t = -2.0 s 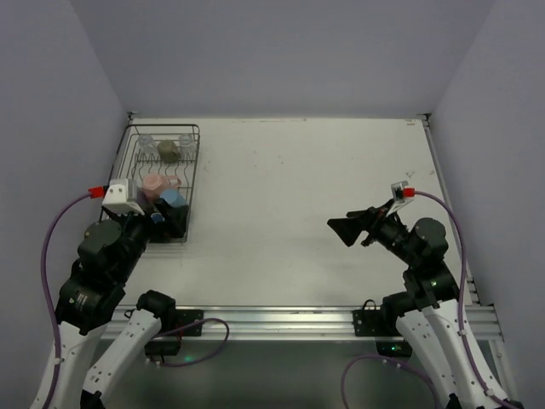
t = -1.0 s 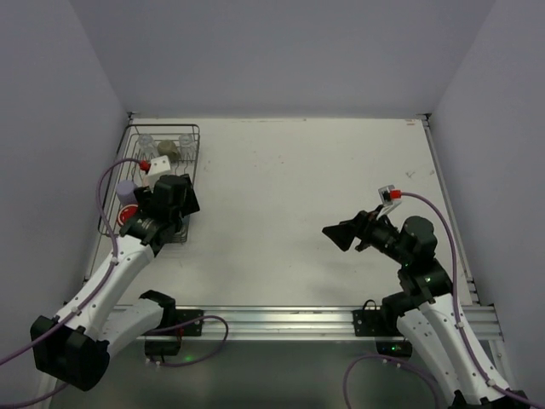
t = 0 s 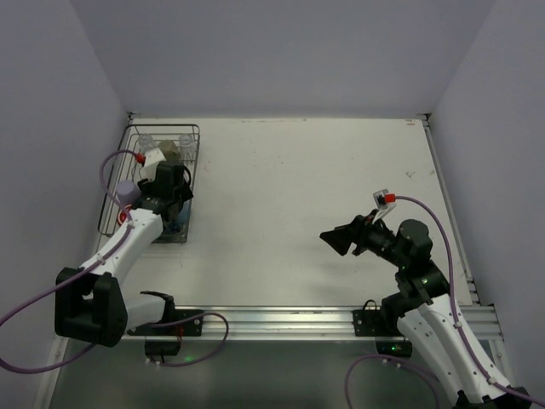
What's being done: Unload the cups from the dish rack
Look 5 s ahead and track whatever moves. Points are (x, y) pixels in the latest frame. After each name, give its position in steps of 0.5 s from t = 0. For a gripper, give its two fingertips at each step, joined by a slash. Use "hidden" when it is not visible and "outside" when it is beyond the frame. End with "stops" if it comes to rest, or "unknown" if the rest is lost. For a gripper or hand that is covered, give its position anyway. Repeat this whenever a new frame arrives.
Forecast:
light blue cup: (176, 205) (177, 210) (174, 190) (219, 188) (245, 204) (261, 200) (315, 166) (312, 166) (316, 165) stops
robot's left gripper: (161, 200)/(180, 190) (163, 203)/(181, 194) (154, 190)/(173, 180) (206, 185)/(217, 183) (233, 198)/(238, 200) (235, 196)/(247, 201) (193, 202)/(220, 207) (189, 206)/(217, 211) (188, 206)/(216, 210) (172, 205)/(202, 204) (148, 198)/(178, 188)
robot's right gripper: (321, 233)/(333, 229) (320, 234)/(332, 229) (300, 227)/(309, 222) (275, 222)/(281, 214) (262, 211)/(268, 204) (263, 202)/(263, 202) (309, 163)/(309, 163) (302, 167)/(302, 167) (306, 168)/(309, 167) (297, 160)/(318, 153) (298, 173)/(320, 165)

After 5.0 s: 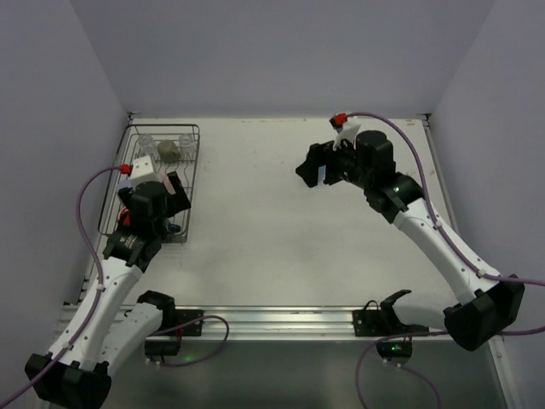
pink mug: (160, 190) (160, 190) (160, 190) (161, 190) (163, 188) (166, 183) (174, 175) (202, 176) (233, 184) (248, 189) (271, 192)
robot's left gripper: (150, 201)/(180, 190) (145, 194)/(174, 183) (144, 191)/(173, 181) (145, 189)/(173, 181) (147, 187)/(171, 180) (147, 184)/(172, 176) (150, 179)/(174, 169) (187, 179)/(202, 172) (222, 183)/(230, 179) (239, 190)/(245, 187) (237, 187)/(249, 190)
robot's right gripper: (298, 169)/(321, 161) (297, 184)/(319, 177) (296, 184)/(317, 176) (296, 184)/(317, 176) (295, 184)/(316, 176) (292, 185)/(311, 177) (272, 191)/(285, 184) (259, 201)/(268, 193) (251, 203)/(259, 196) (244, 200)/(249, 194) (263, 197)/(264, 195)

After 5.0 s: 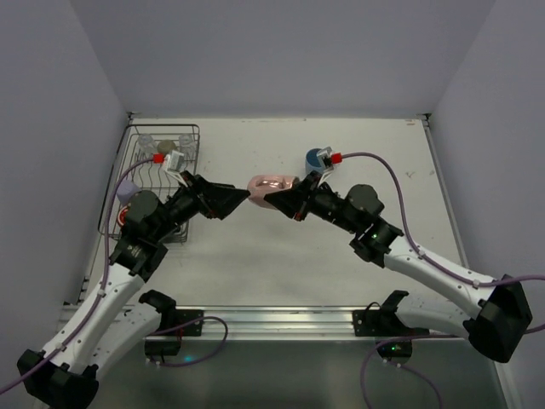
pink mug: (273, 192) (347, 160) (360, 161) (354, 172) stops
lavender cup: (133, 195) (133, 195) (133, 195) (133, 195) (133, 195) (133, 195) hidden (133, 195) (133, 195) (133, 189) (152, 175)
robot's left gripper: (235, 187)/(248, 191) (213, 207)/(236, 219) (212, 217)/(234, 230) (209, 216)/(232, 228) (207, 215)/(230, 226) (189, 211)/(217, 214) (148, 194)/(178, 182) (118, 197)/(144, 179) (118, 199)/(142, 183) (121, 195)/(137, 184) (125, 171)/(142, 159)
robot's right gripper: (266, 196)/(267, 195) (335, 159)/(338, 159) (348, 160)/(351, 161) (343, 170)/(346, 171) (341, 167)/(348, 168) (342, 155)/(356, 158) (326, 185)/(338, 186) (320, 200)/(331, 200) (313, 205)/(323, 203) (313, 205)/(324, 203) (313, 197)/(323, 194)

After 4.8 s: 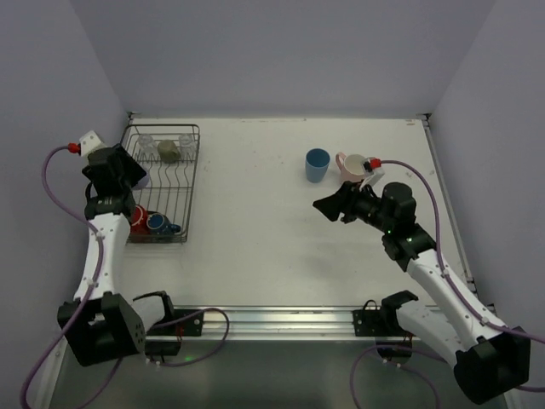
lavender cup: (135, 176) (187, 173) (225, 184) (242, 183) (274, 162) (314, 144) (319, 147) (319, 151) (319, 153) (319, 155) hidden
robot's left gripper: (118, 177)/(134, 165) (168, 173)/(181, 167) (214, 186)/(218, 185) (226, 191)/(229, 192) (199, 184)/(220, 190) (199, 199)/(224, 207) (200, 200)/(225, 208) (200, 200)/(225, 208) (200, 201)/(225, 208) (199, 200)/(225, 207) (171, 204)/(201, 201)
robot's right gripper: (314, 202)/(325, 200) (285, 206)/(295, 199) (258, 199)/(266, 193) (246, 186)/(248, 184) (262, 160)/(262, 160) (312, 144)/(312, 144) (308, 147)/(308, 147) (308, 149)/(308, 149) (310, 154)/(310, 154) (305, 158)/(311, 156) (288, 154)/(310, 150)

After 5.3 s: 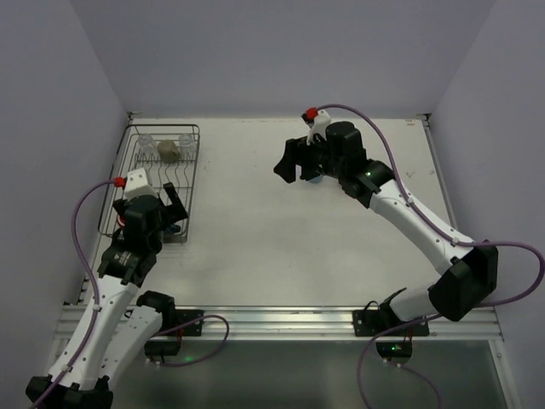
red mug with black handle: (135, 220) (135, 220) (135, 220) (137, 220) (142, 210) (170, 184) (212, 178) (230, 197) (244, 202) (262, 201) (264, 183)
robot's left gripper: (146, 210)/(177, 199) (114, 221)/(141, 202) (116, 225)/(140, 204) (122, 224)/(143, 205) (124, 214)/(144, 196) (141, 183)/(162, 168) (200, 170)/(213, 172) (216, 187)/(224, 197) (228, 193)/(235, 203) (217, 191)/(233, 206) (185, 192)/(213, 197)
robot's right gripper: (276, 168)/(296, 161) (277, 184)/(294, 176) (271, 189)/(287, 181) (265, 195)/(281, 186) (262, 191)/(277, 182) (252, 185)/(262, 179) (253, 190)/(261, 192) (246, 195)/(249, 196) (236, 198)/(236, 198) (254, 199)/(254, 199) (246, 170)/(248, 170)

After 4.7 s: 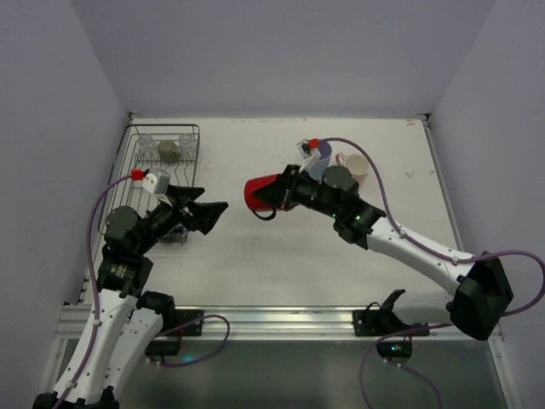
red mug with black handle: (265, 194) (264, 178) (271, 179) (276, 179) stops
small dark blue mug: (165, 226) (165, 226) (165, 226) (165, 226) (165, 226) (165, 226) (166, 226) (166, 221) (167, 204) (196, 195) (218, 197)
robot's left gripper: (205, 189)/(226, 202) (180, 193)/(208, 196) (170, 199)/(199, 197) (157, 220)/(186, 210) (145, 220)/(173, 205) (140, 227)/(167, 211) (149, 225)/(174, 212) (151, 223)/(169, 213) (147, 202)/(165, 191) (179, 186)/(194, 182) (209, 188)/(217, 189)
robot's right gripper: (254, 193)/(255, 192) (250, 182)/(252, 181) (258, 185)/(259, 184) (263, 183)/(267, 180) (255, 175)/(275, 165) (256, 169)/(277, 158) (250, 172)/(271, 161) (250, 172)/(270, 161) (242, 185)/(258, 179) (236, 188)/(244, 188) (237, 190)/(242, 191)

